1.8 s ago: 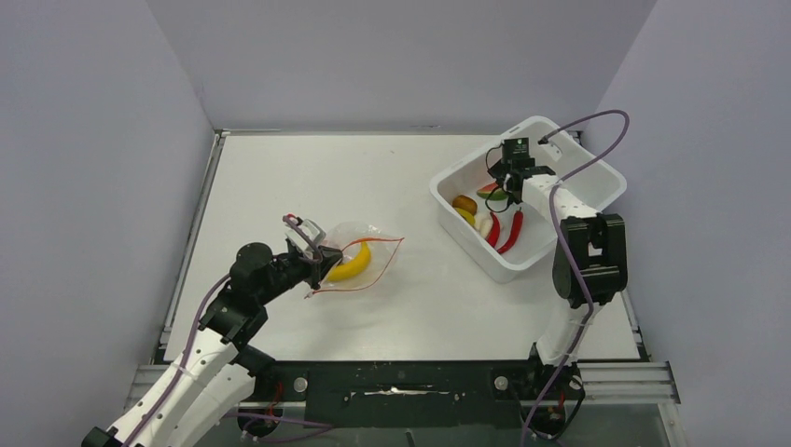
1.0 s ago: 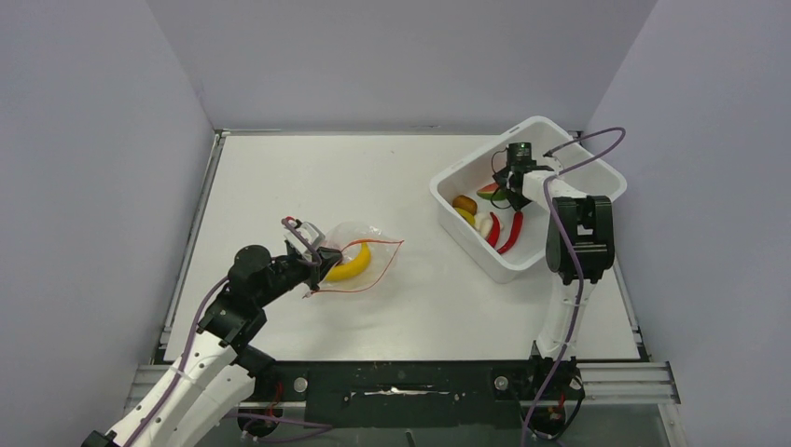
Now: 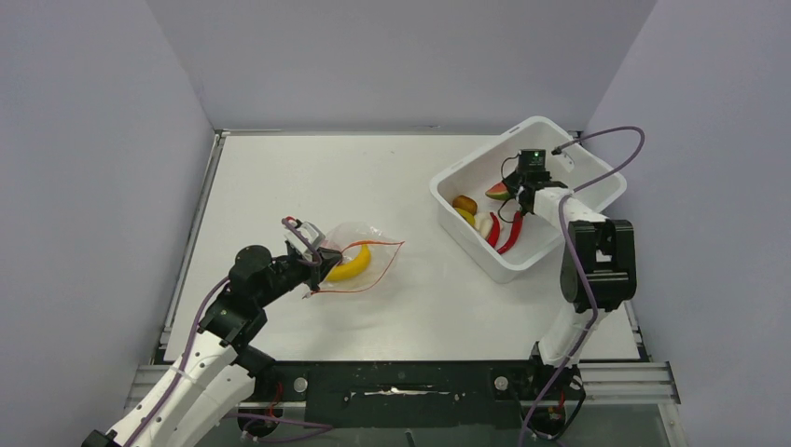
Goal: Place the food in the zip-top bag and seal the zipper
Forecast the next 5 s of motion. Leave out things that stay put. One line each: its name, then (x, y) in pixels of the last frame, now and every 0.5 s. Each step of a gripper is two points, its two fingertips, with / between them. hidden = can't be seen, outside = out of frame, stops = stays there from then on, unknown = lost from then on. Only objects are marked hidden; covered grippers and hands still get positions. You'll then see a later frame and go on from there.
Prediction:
watermelon slice: (504, 189) (528, 156) (482, 166) (403, 203) (374, 235) (371, 250) (371, 260) (370, 270) (368, 279) (367, 286) (367, 286)
robot's right gripper: (514, 184)/(521, 192) (536, 161)/(544, 168) (490, 171)/(501, 173) (407, 214)/(417, 207) (385, 241)/(392, 230) (387, 259)/(392, 248) (391, 263)/(395, 251) (384, 264)/(393, 238) (407, 216)/(426, 198) (480, 181)/(505, 176) (522, 177)/(546, 178)

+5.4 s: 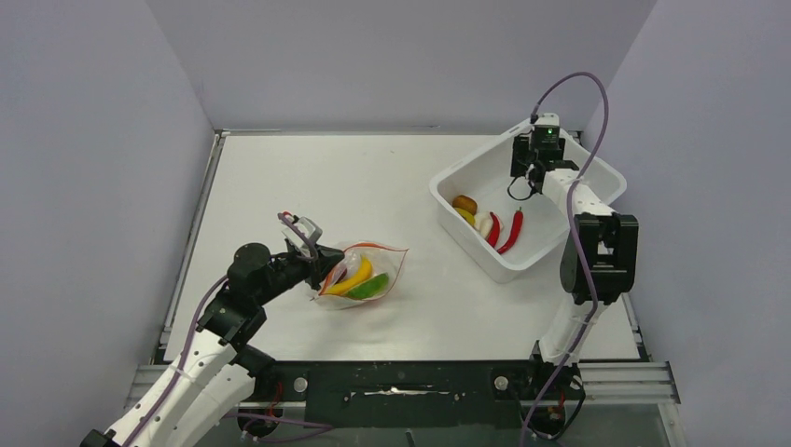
clear zip-top bag with red zipper: (358, 274) (358, 274) (358, 274) (357, 274) (356, 273) (356, 273) (352, 262) (345, 239) (342, 233) (346, 241) (348, 244)
yellow banana: (353, 279) (353, 279) (353, 279) (352, 279) (352, 279) (352, 279) (347, 270) (336, 246) (332, 235) (337, 240) (339, 243)
purple onion: (337, 273) (337, 273) (337, 273) (336, 273) (336, 272) (336, 272) (332, 266) (321, 244) (315, 231) hidden hidden
watermelon slice: (367, 286) (367, 286) (367, 286) (367, 286) (367, 286) (367, 285) (363, 276) (352, 250) (346, 243) (347, 252) (348, 255)
garlic bulb: hidden hidden hidden hidden hidden hidden hidden hidden (436, 197) (401, 217) (381, 233)
robot's left gripper: (343, 253)/(343, 253) (342, 252)/(342, 252) (342, 252)/(342, 252) (341, 252)/(341, 252) (340, 252)/(340, 252) (339, 252)/(339, 252) (332, 237)/(332, 237) (316, 193)/(316, 193) (331, 226)/(331, 226) (339, 231)/(339, 231) (342, 232)/(342, 232)
robot's right gripper: (524, 168)/(546, 169) (531, 168)/(552, 170) (532, 167)/(552, 169) (534, 169)/(552, 170) (537, 171)/(549, 172) (531, 174)/(543, 175) (519, 158)/(533, 158) (480, 163)/(493, 162) (432, 208)/(444, 205) (393, 225)/(403, 218) (374, 239)/(385, 232)

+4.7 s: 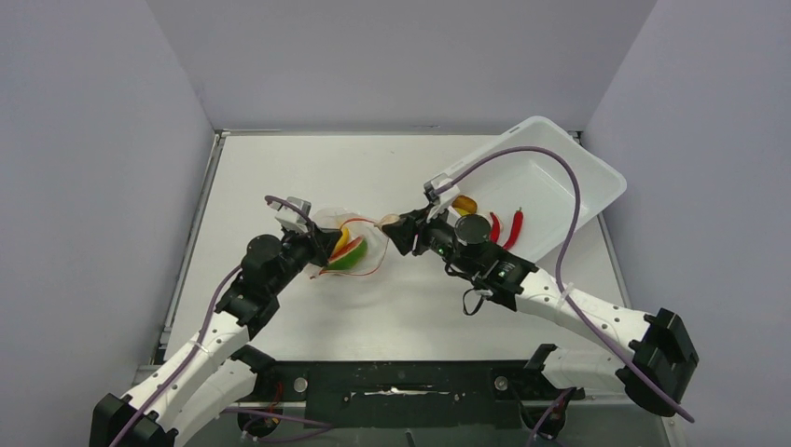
garlic bulb: (389, 223) (378, 238) (366, 253) (359, 264) stops
long red chili pepper: (513, 232) (513, 232) (513, 232) (513, 232) (513, 232) (513, 232) (513, 232) (513, 232) (513, 232) (518, 223) (524, 214)
robot's right gripper: (387, 225)/(397, 218) (370, 238)/(381, 231) (369, 242)/(388, 229) (410, 216)/(436, 208) (479, 195)/(507, 195) (507, 182)/(533, 187) (524, 190)/(539, 192) (520, 204)/(532, 205) (516, 212)/(529, 215) (517, 218)/(523, 219) (528, 199)/(535, 200)

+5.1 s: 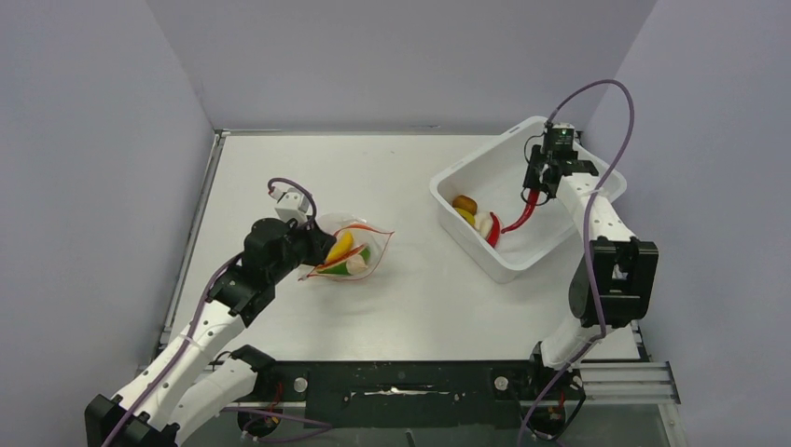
clear zip-top bag with red zipper: (346, 248) (352, 253) (360, 261) (361, 263) (359, 263) (356, 263) (357, 265) stops
yellow banana: (340, 248) (344, 255) (352, 268) (353, 270) (353, 270) (352, 270) (351, 270) stops
watermelon slice: (344, 261) (352, 264) (367, 271) (368, 273) (365, 275) (362, 277) (363, 277) (363, 278) stops
garlic bulb: (356, 264) (364, 267) (378, 271) (381, 272) (381, 272) hidden hidden hidden (386, 265) stops
long red chili pepper: (525, 211) (497, 210) (438, 236) (402, 252) (378, 264) (372, 276) (376, 281) (376, 282) (378, 285) stops
robot's left gripper: (334, 237)/(334, 237) (340, 244)/(340, 244) (349, 239)/(349, 239) (347, 243)/(347, 243) (347, 241)/(347, 241) (348, 241)/(348, 241) (348, 241)/(348, 241) (348, 244)/(348, 244) (348, 251)/(348, 251) (350, 258)/(350, 258) (346, 259)/(346, 259)
robot's right gripper: (533, 184)/(541, 185) (517, 157)/(525, 158) (442, 193)/(449, 192) (404, 209)/(412, 207) (379, 227)/(387, 225) (369, 243)/(379, 241) (371, 252)/(391, 247) (395, 235)/(415, 228) (457, 211)/(477, 207) (495, 197)/(514, 197) (481, 189)/(500, 191)

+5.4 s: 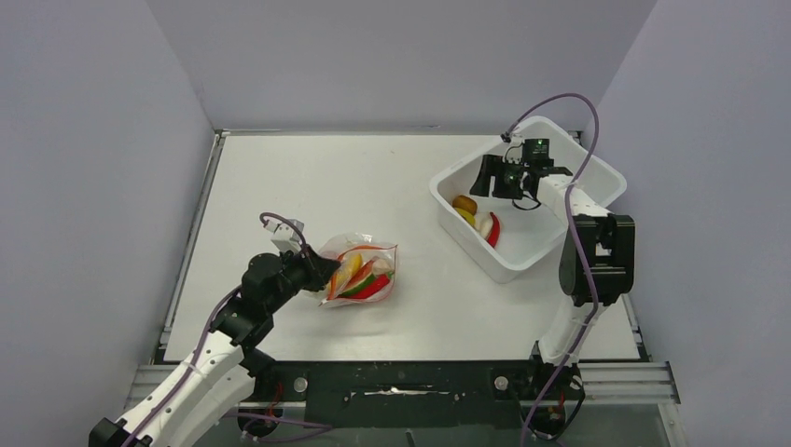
clear zip-top bag with red zipper: (355, 270) (355, 270) (354, 270) (353, 270) (352, 269) (350, 265) (352, 254) (356, 237) stops
yellow banana: (342, 274) (342, 274) (341, 274) (341, 274) (340, 272) (339, 269) (339, 263) (342, 251) stops
watermelon slice: (357, 282) (356, 282) (356, 282) (355, 282) (353, 280) (352, 275) (359, 260) (367, 238) stops
garlic bulb: (381, 265) (379, 267) (379, 267) (379, 267) (377, 264) (374, 261) (374, 246) (378, 229) (381, 228) hidden hidden
long red chili pepper: (372, 288) (371, 288) (371, 288) (371, 288) (369, 285) (368, 281) (374, 260) (380, 240) stops
round brown potato: (465, 204) (465, 204) (463, 203) (466, 199) (479, 187) (489, 172) (467, 166) (422, 187) (394, 201) (369, 229) (364, 235)
robot's left gripper: (338, 261)/(338, 261) (337, 262)/(337, 262) (339, 261)/(339, 261) (337, 260)/(337, 260) (336, 253)/(336, 253) (335, 248)/(335, 248) (342, 230)/(342, 230) (352, 207)/(352, 207) stops
robot's right gripper: (473, 192)/(492, 194) (460, 203)/(477, 204) (461, 201)/(472, 202) (467, 197)/(477, 196) (481, 187)/(491, 187) (496, 168)/(508, 169) (471, 164)/(482, 164) (426, 186)/(437, 183) (398, 200)/(407, 196) (374, 228)/(382, 222) (371, 230)/(385, 219)

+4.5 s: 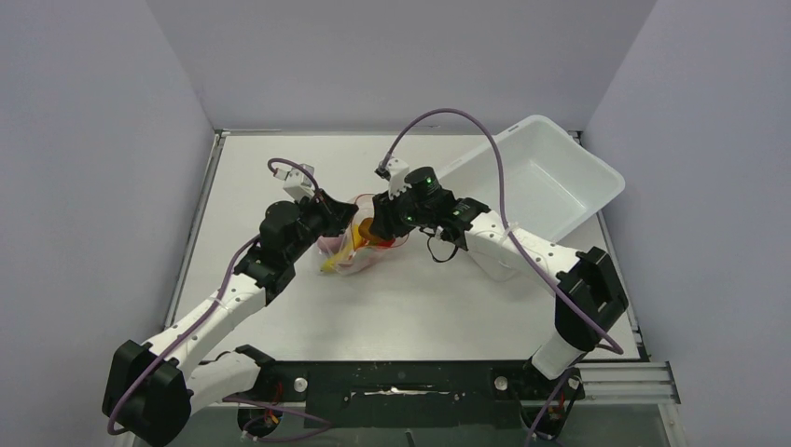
robot's right gripper: (374, 228)/(383, 222) (370, 230)/(384, 219) (412, 184)/(429, 175) (485, 180)/(497, 179) (493, 212)/(502, 212) (492, 221)/(501, 221) (493, 222)/(500, 222) (500, 222)/(508, 222) (497, 226)/(505, 227) (499, 230)/(503, 231) (506, 229)/(510, 229)

